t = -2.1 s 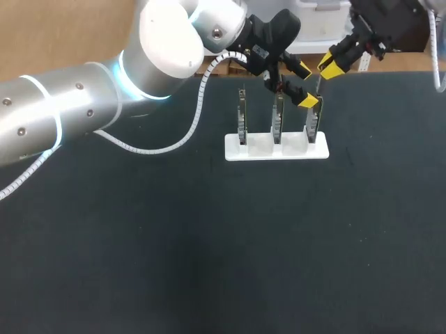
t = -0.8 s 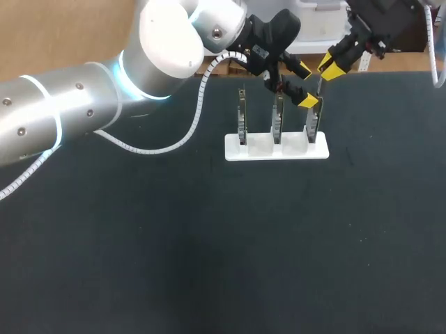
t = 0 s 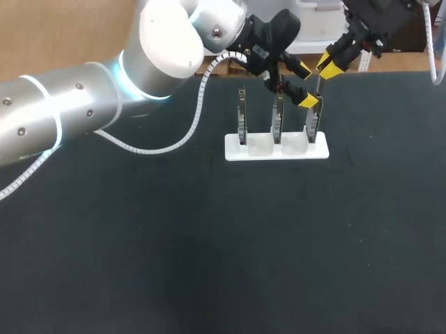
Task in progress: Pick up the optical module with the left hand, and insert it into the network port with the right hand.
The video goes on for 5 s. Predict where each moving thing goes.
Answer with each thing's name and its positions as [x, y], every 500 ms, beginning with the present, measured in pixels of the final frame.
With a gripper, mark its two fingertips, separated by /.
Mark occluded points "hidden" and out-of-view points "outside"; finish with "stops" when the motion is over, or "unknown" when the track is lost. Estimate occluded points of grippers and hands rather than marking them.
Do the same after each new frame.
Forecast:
small silver optical module: [319, 83] [319, 83] [319, 84] [320, 85] [320, 85] [320, 85] [319, 87] [319, 90] [318, 93] stops
robot's right gripper: [322, 75]/[320, 71] [321, 75]/[320, 71] [324, 77]/[322, 73] [324, 75]/[322, 71] [324, 77]/[323, 73] [323, 76]/[322, 72] [322, 78]/[321, 74] [322, 81]/[321, 77] [322, 85]/[321, 80] [321, 86]/[318, 78] [336, 83]/[329, 57]

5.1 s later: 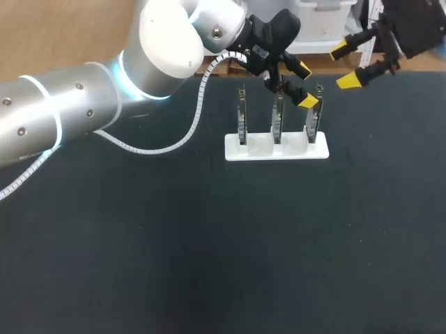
robot's right gripper: [339, 83]/[333, 57] [340, 80]/[337, 68] [324, 76]/[324, 76] [319, 78]/[319, 78] [318, 79]/[318, 78] [317, 81]/[316, 81] [316, 83]/[316, 82] [315, 84]/[315, 84] [316, 85]/[316, 85] [317, 76]/[317, 76] [330, 72]/[330, 72]

